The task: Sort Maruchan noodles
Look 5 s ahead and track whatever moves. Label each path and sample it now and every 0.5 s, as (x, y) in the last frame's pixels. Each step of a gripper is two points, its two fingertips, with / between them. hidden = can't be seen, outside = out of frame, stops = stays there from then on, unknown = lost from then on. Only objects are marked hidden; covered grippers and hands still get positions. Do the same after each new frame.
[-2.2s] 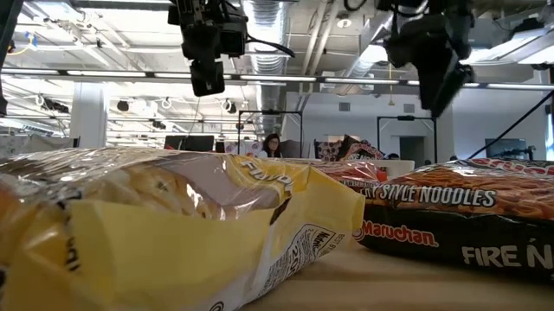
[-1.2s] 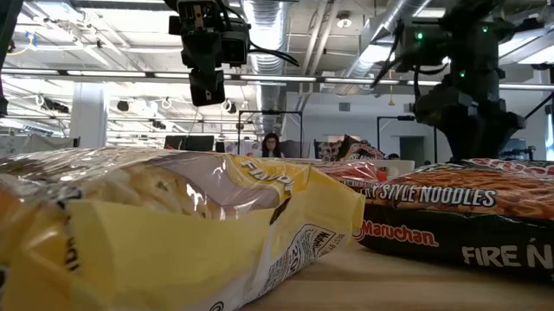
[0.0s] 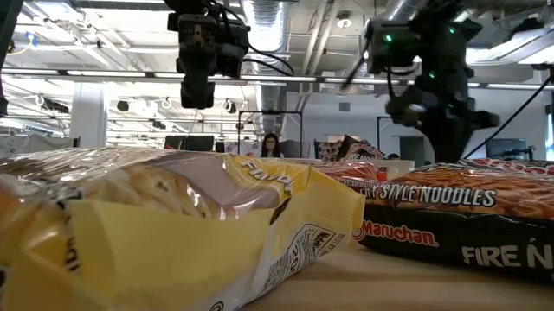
yellow noodle packet: hidden (381, 139) (328, 109) (289, 112) (282, 132) (287, 143) (289, 155) hidden hidden hidden hidden
robot's left gripper: (203, 106)/(203, 96) (204, 88)/(204, 78) (203, 53)/(201, 43) (201, 43)/(201, 35) (203, 48)/(204, 41) (202, 52)/(203, 46) stops
robot's right gripper: (445, 174)/(445, 174) (406, 125)/(406, 125) (322, 95)/(322, 95) (292, 109)/(292, 109) (286, 129)/(286, 129) (293, 134)/(293, 134) (291, 144)/(292, 144) (289, 144)/(294, 145) (281, 139)/(288, 142) (266, 116)/(273, 121) (273, 109)/(281, 114)

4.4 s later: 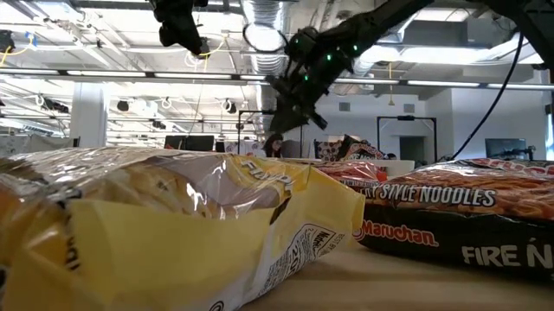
robot's right gripper: (269, 127)/(275, 131) (270, 102)/(278, 106) (275, 147)/(283, 151) (284, 171)/(292, 173) (284, 180)/(292, 181) (288, 181)/(288, 181) (286, 161)/(286, 161) (286, 142)/(286, 142) (284, 144)/(285, 144) (284, 146)/(287, 146) (283, 147)/(290, 147)

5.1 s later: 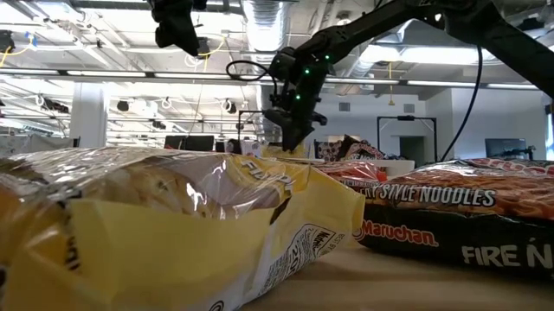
robot's left gripper: (197, 55)/(198, 49) (191, 57)/(192, 51) (178, 58)/(179, 50) (163, 53)/(163, 43) (164, 56)/(164, 48) (163, 56)/(164, 47) (163, 56)/(165, 47) (163, 57)/(165, 47) (163, 60)/(166, 51) (165, 66)/(168, 58) (165, 68)/(167, 60)
robot's right gripper: (285, 149)/(291, 148) (294, 141)/(300, 141) (321, 108)/(326, 111) (321, 40)/(324, 48) outside (459, 31)/(465, 39) (493, 28)/(492, 46) (513, 36)/(501, 75) (514, 51)/(488, 101) (524, 133)/(496, 175) (526, 192)/(507, 229)

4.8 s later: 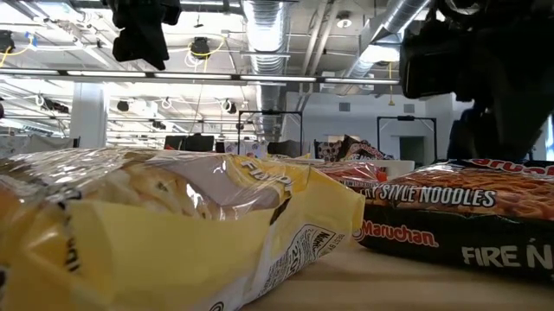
black Fire Noodles packet: (474, 219) (473, 205) (474, 188) (448, 120) (409, 92) (375, 103) (370, 136) (370, 160) (371, 172) stops
robot's left gripper: (165, 68)/(168, 60) (165, 68)/(167, 60) (165, 68)/(168, 60) (165, 68)/(168, 60) (165, 71)/(169, 64) (166, 74)/(169, 68) (166, 75)/(169, 70) (166, 74)/(169, 70) (166, 75)/(168, 70) (161, 77)/(163, 72) (153, 93)/(157, 87)
robot's right gripper: (509, 151)/(488, 195) (539, 213)/(527, 237) (516, 161)/(515, 162) (447, 76)/(447, 77) (409, 68)/(409, 68) (379, 89)/(379, 89) (365, 120)/(365, 120) (374, 148)/(374, 148) (373, 151)/(371, 150) (375, 146)/(370, 142) (372, 113)/(370, 109)

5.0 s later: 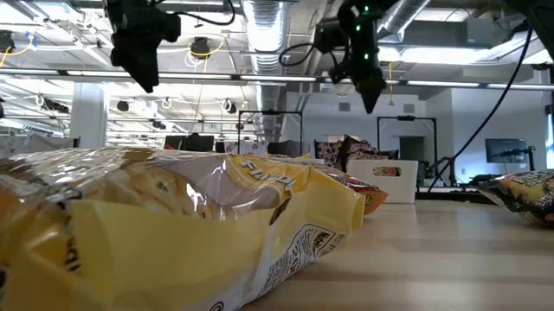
red Saucy Noods packet: (310, 193) (310, 193) (310, 193) (310, 193) (311, 193) (312, 193) (313, 193) (314, 192) (320, 191) (329, 192) (335, 185)
robot's left gripper: (153, 93)/(157, 87) (187, 79)/(192, 62) (202, 65)/(210, 44) (248, 89)/(258, 63) (254, 142)/(270, 116) (257, 160)/(276, 133) (258, 157)/(276, 131) (254, 165)/(273, 141) (259, 186)/(280, 162) (268, 186)/(279, 175) (293, 157)/(293, 157)
robot's right gripper: (372, 113)/(370, 109) (370, 80)/(371, 77) (357, 40)/(358, 38) (368, 3)/(370, 2) outside stops

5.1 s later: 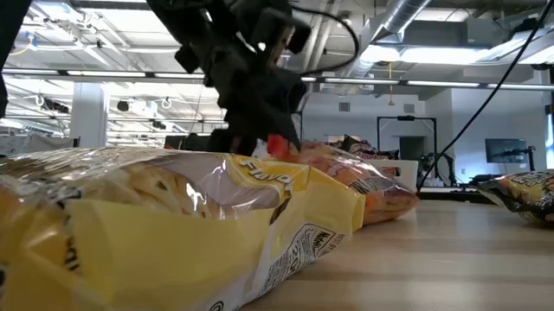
red Saucy Noods packet: (336, 183) (318, 173) (300, 163) (294, 160) (294, 162) (292, 170) (296, 180) (308, 187) (310, 187) (318, 184) (313, 177)
robot's left gripper: (295, 143)/(295, 143) (276, 99)/(276, 99) (267, 106)/(267, 106) (265, 104)/(265, 103) (263, 107)/(267, 98) (251, 135)/(259, 117) (248, 146)/(256, 132) (238, 186)/(251, 166) (260, 177)/(271, 153) (277, 162)/(277, 161) (272, 147)/(272, 147)

